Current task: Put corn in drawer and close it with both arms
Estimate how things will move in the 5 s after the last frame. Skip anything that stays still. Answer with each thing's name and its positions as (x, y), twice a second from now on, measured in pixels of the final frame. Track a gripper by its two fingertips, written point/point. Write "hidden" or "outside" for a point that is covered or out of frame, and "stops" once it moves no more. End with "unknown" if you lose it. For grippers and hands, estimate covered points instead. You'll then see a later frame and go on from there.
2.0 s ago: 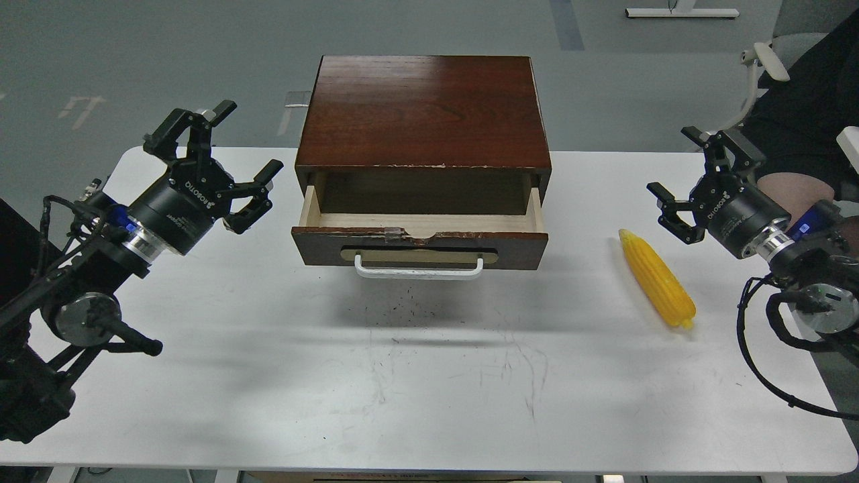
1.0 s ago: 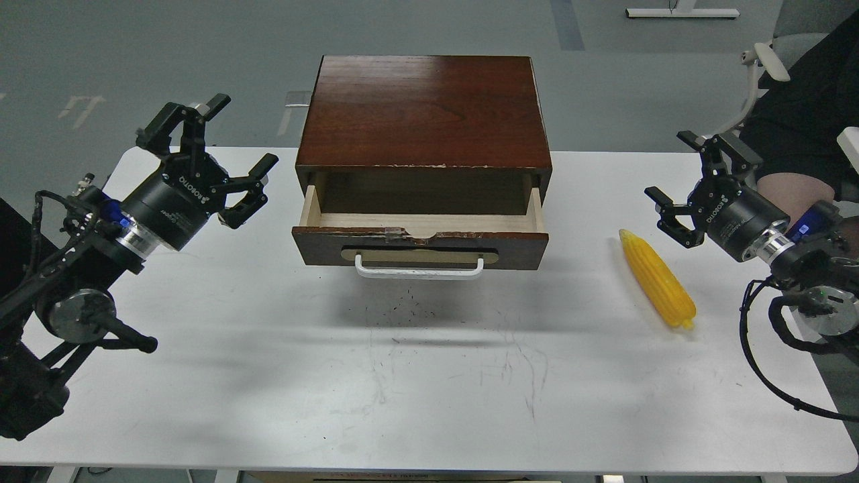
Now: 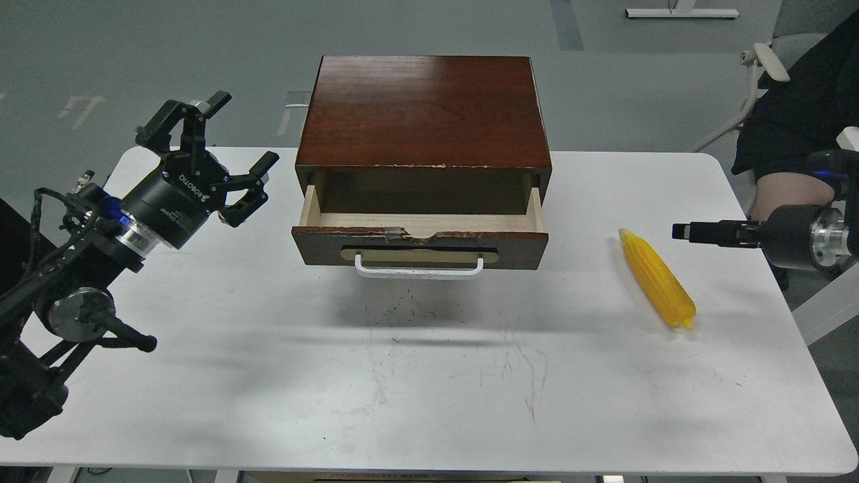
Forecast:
yellow corn cob: (658, 278) (658, 278) (655, 278) (651, 215) (523, 137) (446, 142) (431, 181) (419, 218) (424, 223) stops
robot's left gripper: (217, 89)/(266, 144) (218, 89)/(267, 144) (220, 90)/(268, 145) (219, 90)/(266, 145) (213, 86)/(261, 142) (209, 83)/(258, 140) (207, 82)/(255, 139) (206, 82)/(255, 138) (205, 81)/(254, 138) (213, 86)/(261, 143) (237, 47)/(278, 106)
robot's right gripper: (673, 227)/(714, 232) (652, 272)/(693, 266) (643, 288)/(654, 286) (641, 206)/(646, 205) (513, 103)/(519, 99) (448, 174)/(451, 166) (444, 212)/(452, 178) (437, 212)/(451, 156) (483, 16)/(526, 5) (677, 42)/(668, 95) (686, 112)/(661, 164)

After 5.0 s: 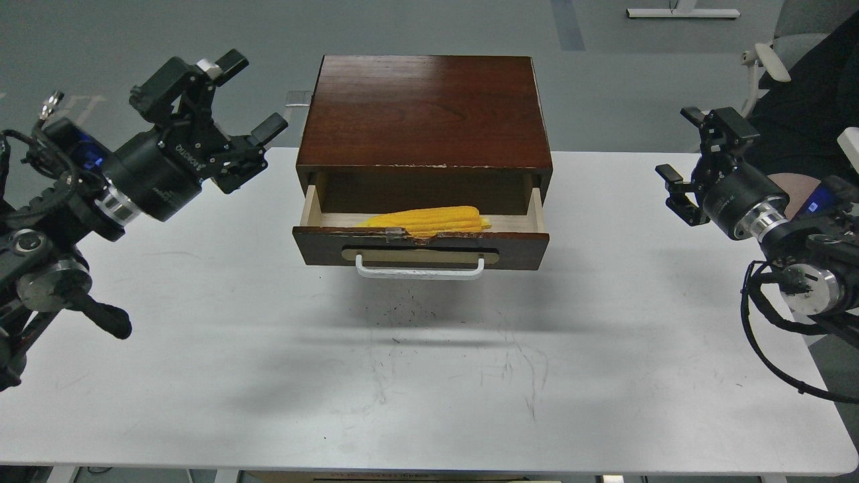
yellow corn cob: (424, 223) (424, 223) (424, 223) (424, 223) (424, 223) (424, 223) (424, 223) (424, 223) (423, 217) (424, 208) (424, 203)
wooden drawer with white handle: (420, 228) (420, 228) (420, 228) (420, 228) (420, 228) (420, 228) (420, 228) (420, 228) (420, 223) (420, 215) (420, 208)
robot's left gripper: (242, 46)/(282, 105) (497, 186)/(475, 159) (503, 345)/(503, 344) (473, 317)/(473, 317) (444, 295)/(444, 295) (434, 280)/(434, 280) (429, 277)/(429, 277) (428, 277)/(428, 277) (424, 272)/(424, 272) (416, 261)/(416, 261) (411, 251)/(411, 251)
robot's right gripper: (686, 112)/(661, 164) (685, 122)/(661, 174) (684, 136)/(661, 187) (683, 141)/(660, 192) (681, 144)/(660, 195) (681, 147)/(659, 197) (681, 148)/(659, 198) (681, 151)/(660, 201) (682, 153)/(661, 203) (682, 158)/(661, 208) (682, 160)/(661, 210)

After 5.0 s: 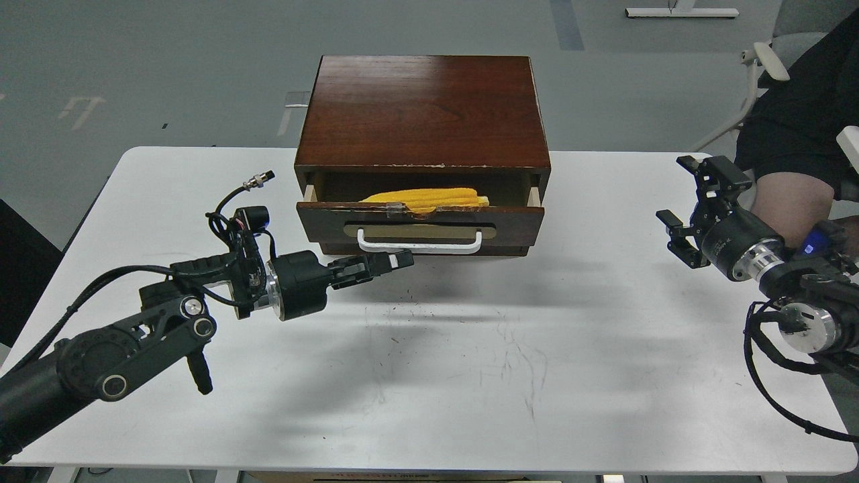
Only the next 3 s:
wooden drawer with white handle: (420, 208) (421, 204) (421, 197) (421, 191) (421, 186) stops
robot's left gripper: (411, 250)/(411, 250) (403, 245)/(403, 245) (397, 237)/(397, 237) (391, 230)/(391, 230) (391, 219)/(391, 219) (390, 218)/(390, 218) (377, 229)/(363, 249)

